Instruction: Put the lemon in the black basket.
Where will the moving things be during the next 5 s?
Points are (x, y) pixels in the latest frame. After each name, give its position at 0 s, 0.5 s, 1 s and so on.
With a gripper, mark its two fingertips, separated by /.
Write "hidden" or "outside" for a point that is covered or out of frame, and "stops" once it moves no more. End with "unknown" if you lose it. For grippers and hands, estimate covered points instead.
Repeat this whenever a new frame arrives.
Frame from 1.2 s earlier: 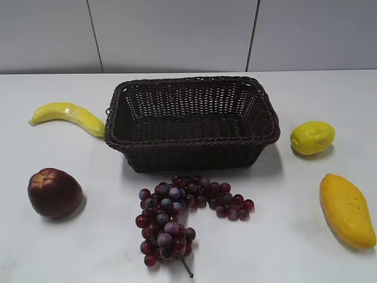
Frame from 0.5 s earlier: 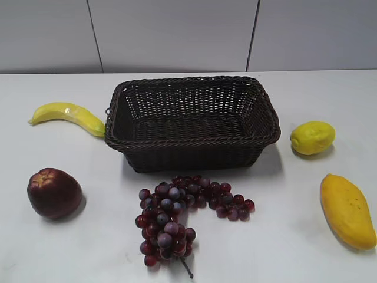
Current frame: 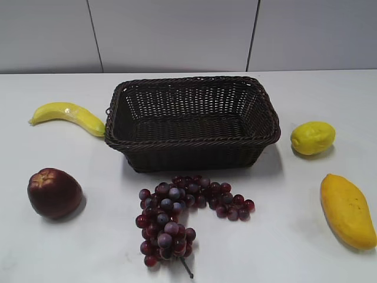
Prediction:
yellow lemon: (313, 138) (313, 138) (313, 138) (313, 138) (315, 134) (317, 129) (315, 118) (306, 41) (262, 87) (223, 126) (219, 122)
robot's right gripper: outside outside (331, 110)/(367, 125) (298, 116)/(333, 139) (302, 135)/(335, 159) (299, 125)/(326, 147) (303, 121)/(329, 140) (282, 24)/(311, 38) (197, 80)/(225, 82) (200, 122)/(231, 119) (232, 30)/(268, 26)

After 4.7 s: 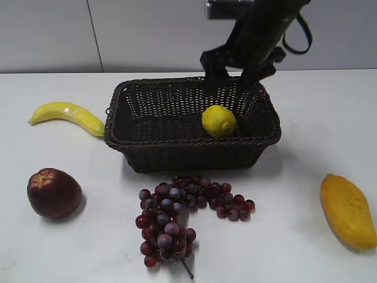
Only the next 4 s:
robot's right gripper: (204, 92)/(237, 88) outside outside outside stops

